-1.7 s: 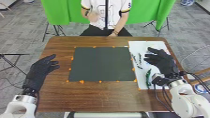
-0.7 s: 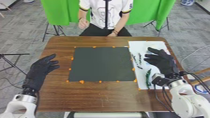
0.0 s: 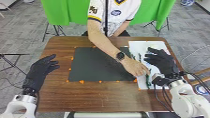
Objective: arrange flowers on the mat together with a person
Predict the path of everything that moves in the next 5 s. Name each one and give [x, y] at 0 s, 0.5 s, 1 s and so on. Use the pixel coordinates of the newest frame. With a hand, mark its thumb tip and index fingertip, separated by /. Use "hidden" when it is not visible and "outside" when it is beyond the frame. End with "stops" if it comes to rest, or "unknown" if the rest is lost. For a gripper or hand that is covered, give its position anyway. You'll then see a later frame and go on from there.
bright green leafy sprig: [148, 78] [113, 71] [88, 69] [83, 72] stops
right black-gloved robot hand: [144, 59]/[148, 49] [144, 60]/[148, 49] [144, 60]/[148, 49] [144, 60]/[148, 49] [144, 60]/[148, 48] [150, 62]/[152, 49] [162, 65]/[164, 59] [170, 68]/[177, 74] [174, 77]/[179, 79] [177, 84]/[181, 83] [175, 84]/[179, 83]
human hand with wristwatch on the left: [146, 73]/[150, 72] [111, 67]/[112, 69] [87, 65]/[87, 69] [83, 64]/[84, 68] [83, 48]/[82, 52] [84, 35]/[81, 38] stops

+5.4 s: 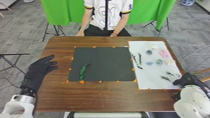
thin branching sprig: [172, 79] [175, 78] [167, 76] [142, 71] [116, 67] [103, 66] [98, 69] [95, 71] [95, 72] stops
left black-gloved robot hand: [58, 67]/[54, 56] [57, 68]/[53, 57] [57, 69]/[53, 57] [57, 68]/[54, 56] [58, 67]/[54, 55] [60, 66]/[56, 55] [62, 66]/[59, 54] [62, 66]/[59, 54] [61, 66]/[58, 54] [56, 65]/[52, 53] [51, 64]/[44, 51]
right black-gloved robot hand: [173, 84]/[177, 83] [175, 81]/[179, 81] [167, 76]/[170, 78] [142, 71]/[145, 72] [117, 65]/[120, 66] [105, 65]/[108, 65] [101, 69]/[102, 67] [97, 70]/[99, 67] [94, 70]/[97, 66] [107, 64]/[111, 58] [124, 57]/[129, 48]

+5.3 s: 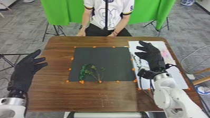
dark green forked sprig: [137, 61] [137, 61] [131, 60] [124, 59] [118, 68] [116, 71] stops
small light blue flower: hidden hidden hidden hidden hidden hidden hidden hidden [150, 63] hidden [140, 61]
left black-gloved robot hand: [47, 64]/[40, 50] [51, 65]/[43, 52] [51, 65]/[44, 52] [51, 65]/[45, 52] [52, 64]/[45, 52] [52, 64]/[45, 52] [52, 65]/[46, 52] [52, 65]/[46, 52] [52, 66]/[46, 53] [53, 66]/[46, 53] [50, 63]/[43, 50]
right black-gloved robot hand: [135, 53]/[139, 42] [138, 59]/[143, 47] [138, 60]/[143, 48] [137, 60]/[142, 48] [136, 60]/[141, 48] [135, 60]/[140, 48] [137, 60]/[141, 48] [143, 64]/[143, 53] [148, 66]/[146, 57] [146, 66]/[149, 61] [140, 64]/[142, 60]
human hand with wristwatch on the left: [85, 35]/[82, 38] [97, 28]/[96, 31] [107, 39]/[107, 42] [117, 55]/[118, 58] [118, 66]/[119, 69] [117, 68]/[120, 70] [109, 40]/[107, 45] [92, 34]/[89, 38] [81, 35]/[78, 38] stops

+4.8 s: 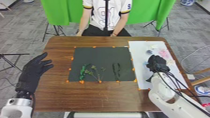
small light blue flower: [147, 63] [129, 59] [107, 56] [74, 63] [72, 70] [73, 72] [75, 74] stops
left black-gloved robot hand: [53, 66]/[47, 53] [44, 59]/[36, 45] [40, 53]/[30, 38] [51, 49]/[42, 34] [55, 47]/[47, 32] [55, 47]/[47, 33] [55, 48]/[48, 34] [51, 50]/[44, 36] [47, 55]/[39, 41] [48, 59]/[41, 46] [49, 60]/[43, 47]
right black-gloved robot hand: [147, 66]/[149, 62] [130, 61]/[131, 57] [109, 58]/[109, 54] [75, 64]/[73, 60] [73, 70]/[70, 66] [74, 72]/[71, 67] [75, 73]/[72, 68] [78, 65]/[75, 58] [103, 52]/[101, 41] [129, 55]/[132, 42] [137, 59]/[142, 46]
human hand with wristwatch on the left: [81, 35]/[79, 38] [81, 35]/[79, 38] [81, 35]/[79, 38] [81, 35]/[79, 38] [81, 35]/[79, 38] [81, 35]/[79, 38] [81, 35]/[79, 38] [81, 35]/[79, 38] [81, 35]/[79, 38] [82, 35]/[79, 38] [100, 41]/[99, 44]
human hand with bracelet on the right: [108, 38]/[109, 41] [108, 38]/[109, 41] [108, 38]/[109, 41] [108, 38]/[109, 41] [108, 38]/[109, 41] outside outside outside [106, 34]/[107, 37] [107, 37]/[108, 40] [107, 37]/[108, 40]

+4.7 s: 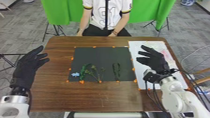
right black-gloved robot hand: [136, 59]/[141, 46] [137, 59]/[142, 46] [138, 59]/[143, 46] [138, 59]/[143, 46] [138, 59]/[143, 46] [138, 59]/[143, 46] [138, 59]/[143, 47] [138, 59]/[143, 46] [142, 60]/[145, 46] [151, 58]/[154, 48] [161, 58]/[167, 55]
human hand with wristwatch on the left: [82, 35]/[79, 38] [113, 45]/[113, 47] [144, 55]/[146, 56] [146, 59]/[149, 60] [120, 56]/[121, 59] [94, 54]/[93, 58] [87, 51]/[86, 55] [82, 37]/[80, 41] [80, 31]/[78, 34] [82, 35]/[79, 38] [83, 35]/[80, 38]

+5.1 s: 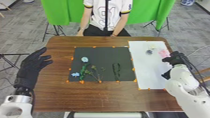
white flower with yellow centre: [169, 62] hidden [169, 60] [157, 47] [123, 51] [97, 61] [91, 67] hidden hidden [90, 70] [90, 70]
left black-gloved robot hand: [52, 62]/[46, 48] [52, 61]/[46, 48] [52, 61]/[46, 48] [49, 60]/[41, 47] [47, 60]/[40, 46] [48, 59]/[41, 46] [51, 59]/[44, 45] [52, 59]/[44, 46] [52, 60]/[44, 47] [51, 61]/[43, 47] [49, 61]/[42, 48]
right black-gloved robot hand: [162, 60]/[169, 58] [164, 65]/[166, 63] [167, 60]/[170, 58] [154, 47]/[157, 44] [122, 52]/[123, 48] [96, 62]/[96, 58] [89, 69]/[88, 65] [88, 71]/[85, 67] [88, 70]/[83, 65] [97, 60]/[92, 51] [111, 48]/[106, 33]

